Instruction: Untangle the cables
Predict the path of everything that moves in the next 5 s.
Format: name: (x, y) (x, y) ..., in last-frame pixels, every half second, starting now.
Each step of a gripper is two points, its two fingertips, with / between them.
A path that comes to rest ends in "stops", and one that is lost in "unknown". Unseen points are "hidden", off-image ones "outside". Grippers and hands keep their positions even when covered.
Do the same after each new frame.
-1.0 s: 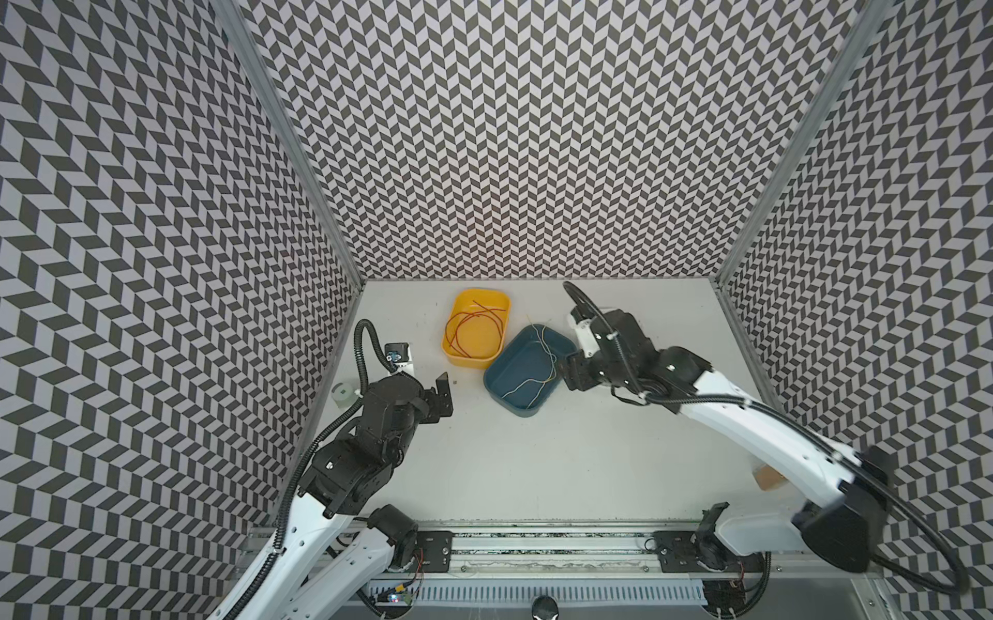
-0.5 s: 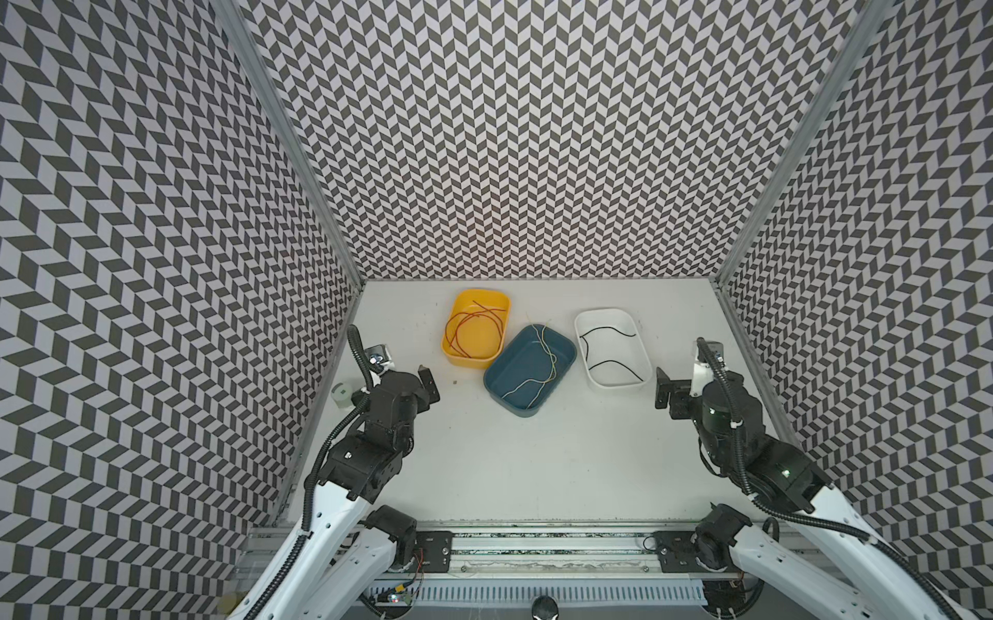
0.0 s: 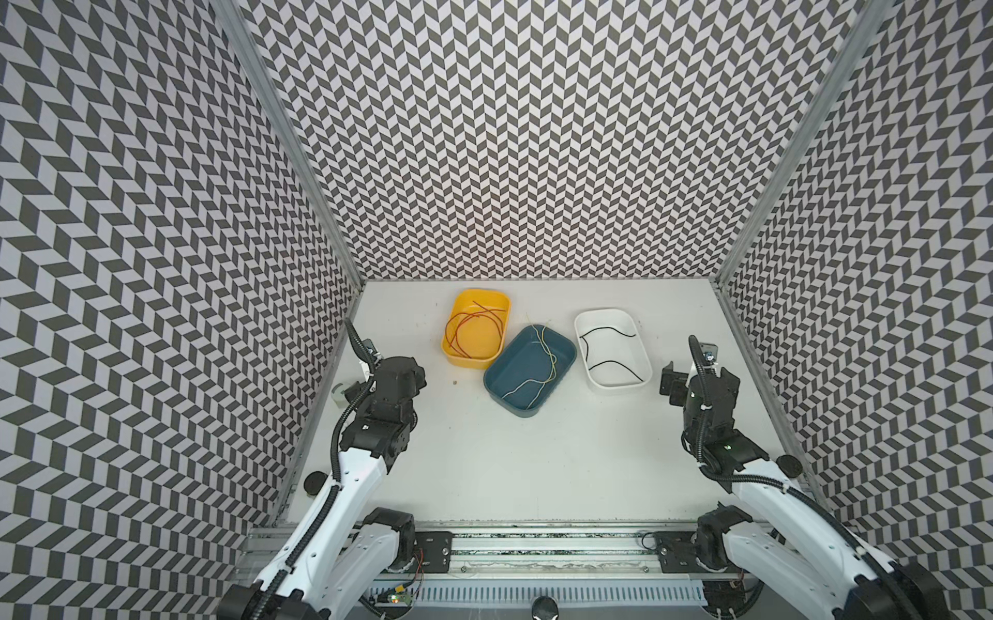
teal tray: (531, 369) (531, 369) (531, 369) (531, 369) (531, 369) (531, 369) (531, 369) (531, 369) (541, 352) stops
left gripper: (419, 366)/(369, 377) (423, 367)/(362, 386) (425, 364)/(364, 383) (425, 360)/(369, 376) (441, 342)/(390, 350) (464, 356)/(425, 357) (496, 398)/(481, 389) (526, 388)/(511, 380) (543, 367)/(527, 357) (534, 339)/(518, 335) (424, 333)/(382, 343)
right gripper: (667, 364)/(717, 369) (651, 369)/(700, 369) (646, 364)/(695, 368) stops

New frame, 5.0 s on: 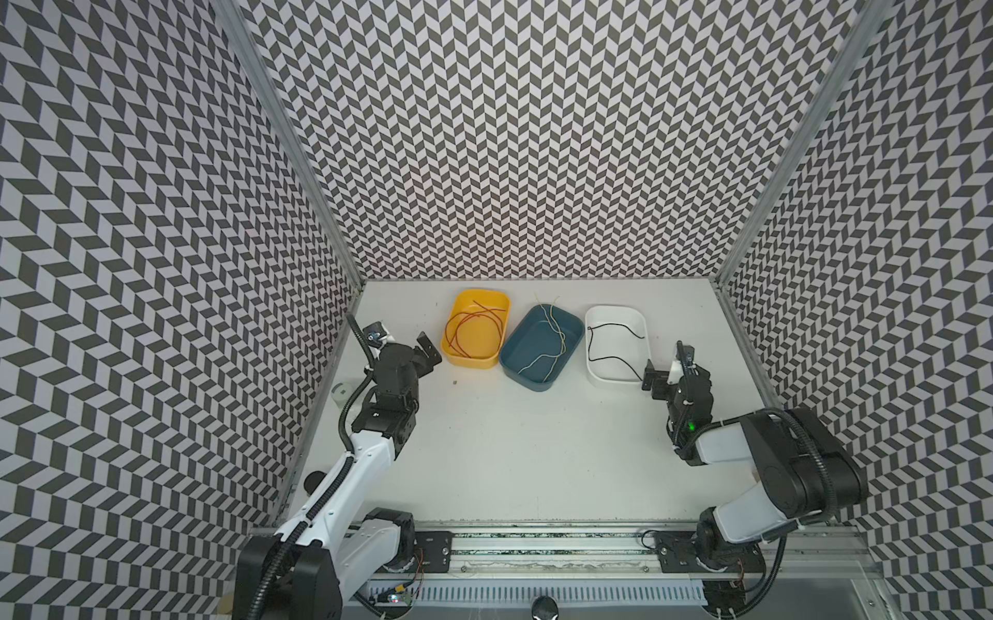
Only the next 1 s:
left gripper: (424, 333)/(382, 343) (427, 352)/(378, 361) (429, 356)/(379, 367)

